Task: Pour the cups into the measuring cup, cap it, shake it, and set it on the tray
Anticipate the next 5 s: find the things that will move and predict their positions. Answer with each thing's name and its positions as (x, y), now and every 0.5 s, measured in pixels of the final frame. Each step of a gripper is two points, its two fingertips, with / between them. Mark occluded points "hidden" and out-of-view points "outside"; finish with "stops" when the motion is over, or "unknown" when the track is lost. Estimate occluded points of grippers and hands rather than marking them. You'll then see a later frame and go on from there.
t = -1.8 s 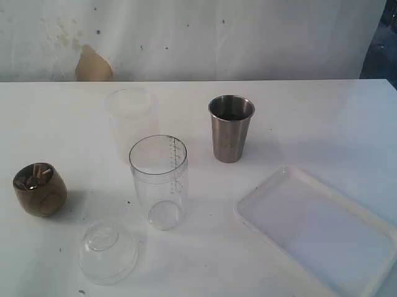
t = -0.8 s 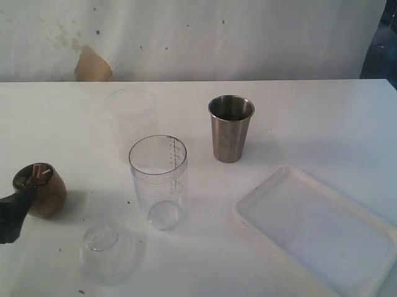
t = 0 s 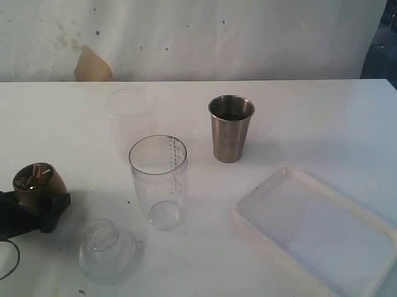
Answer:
wooden cup: (40, 190) (39, 190) (59, 142) (81, 101) (110, 91) (139, 81) (148, 84) (151, 89) (153, 93) (154, 96) (154, 98)
brown and yellow pieces: (37, 179) (35, 179) (54, 132) (77, 93) (109, 84) (142, 76) (154, 83) (159, 97) (163, 132) (165, 179) (165, 208)
robot's left gripper: (19, 235)/(67, 237) (31, 230)/(66, 233) (36, 196)/(71, 202) (73, 129)/(108, 144) (98, 109)/(128, 134) (117, 100)/(142, 130) (128, 101)/(141, 140) (136, 97)/(139, 139) (137, 103)/(133, 145) (149, 98)/(135, 137) (154, 101)/(132, 133)

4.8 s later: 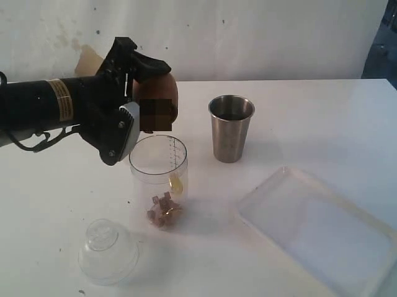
wooden cup: (154, 98) (155, 98) (157, 99) (158, 85) (160, 72) (156, 53) (127, 33) (90, 78) (53, 123) (56, 144) (56, 144)
robot's left gripper: (152, 100)/(133, 134) (157, 98)/(136, 129) (160, 102)/(134, 125) (164, 100)/(138, 122) (166, 96)/(141, 119) (155, 51)/(175, 98) (91, 51)/(129, 78) (13, 145)/(53, 136) (38, 175)/(74, 172) (28, 152)/(77, 152) (40, 106)/(93, 108)

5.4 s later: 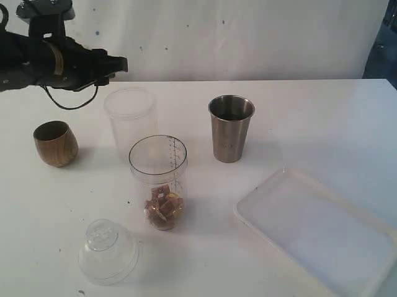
translucent plastic container: (133, 126) (133, 126) (131, 126) (118, 105) (50, 160) (43, 199) (43, 203) stops
robot's left gripper: (67, 106)/(96, 106) (91, 126)/(115, 126) (105, 139)/(120, 140) (98, 116)/(101, 117) (10, 163)/(14, 164) (3, 226)/(8, 227) outside/(11, 220) outside outside outside outside

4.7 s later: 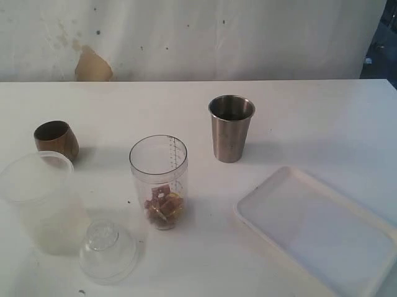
robot's right gripper: outside outside outside outside outside outside (302, 64)/(357, 52) (242, 145)/(278, 123) (235, 140)/(270, 121) (212, 134)/(245, 118) (209, 133)/(234, 121)

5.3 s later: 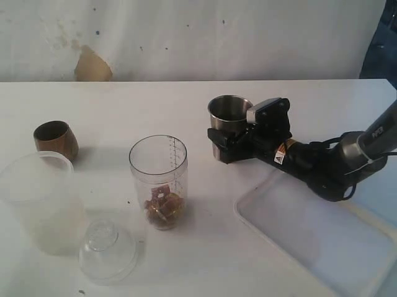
brown and yellow pieces: (164, 207) (164, 207) (164, 207) (164, 207) (164, 207) (164, 207) (164, 207) (164, 207) (163, 202) (163, 200) (162, 199)
steel cup: (230, 127) (216, 100) (202, 90) (188, 95) (185, 86) (182, 91) (180, 96) (178, 90) (179, 86) (179, 84) (180, 76)
robot's right gripper: (208, 134)/(233, 121) (195, 111)/(218, 88) (180, 109)/(201, 80) (172, 117)/(189, 80) (172, 111)/(187, 69) (172, 115)/(182, 72) (172, 115)/(180, 71) (170, 106)/(176, 59) (172, 100)/(175, 54) (174, 98)/(175, 54) (170, 99)/(179, 52)

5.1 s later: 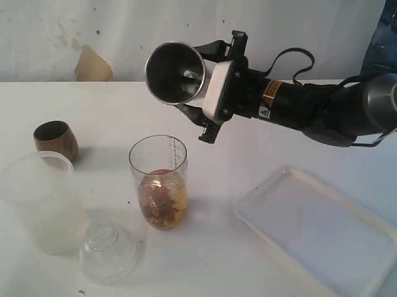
steel cup: (181, 74) (220, 81) (211, 72) (225, 108) (219, 120) stops
robot's right gripper: (168, 98)/(182, 53) (198, 89)/(229, 75) (189, 80)/(219, 64) (205, 118)/(235, 111) (197, 124)/(229, 114) (196, 113)/(231, 102) (194, 113)/(233, 100) (195, 94)/(236, 82) (205, 21)/(263, 2) (112, 179)/(182, 132) (67, 284)/(130, 219)

